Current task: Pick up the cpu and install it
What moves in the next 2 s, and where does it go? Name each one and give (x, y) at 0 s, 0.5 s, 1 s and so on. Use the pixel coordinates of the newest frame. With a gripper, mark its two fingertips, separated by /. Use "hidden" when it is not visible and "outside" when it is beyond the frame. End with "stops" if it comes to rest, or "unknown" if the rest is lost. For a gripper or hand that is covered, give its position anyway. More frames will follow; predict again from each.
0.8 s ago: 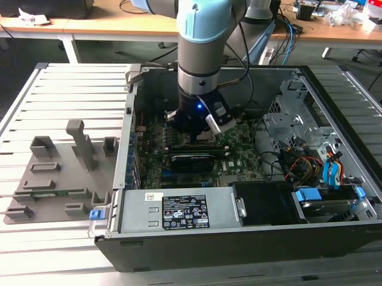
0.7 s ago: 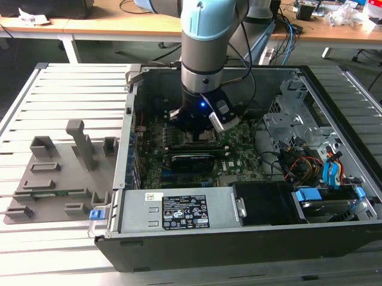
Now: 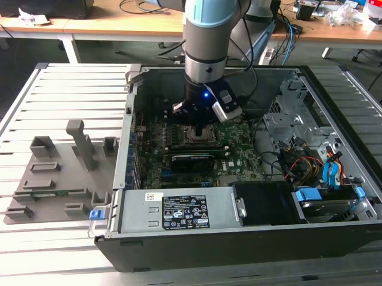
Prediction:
gripper: (198, 136)/(198, 136) (198, 130)/(198, 130) (198, 126)/(198, 126) (198, 121)/(198, 121) (199, 115)/(199, 115)

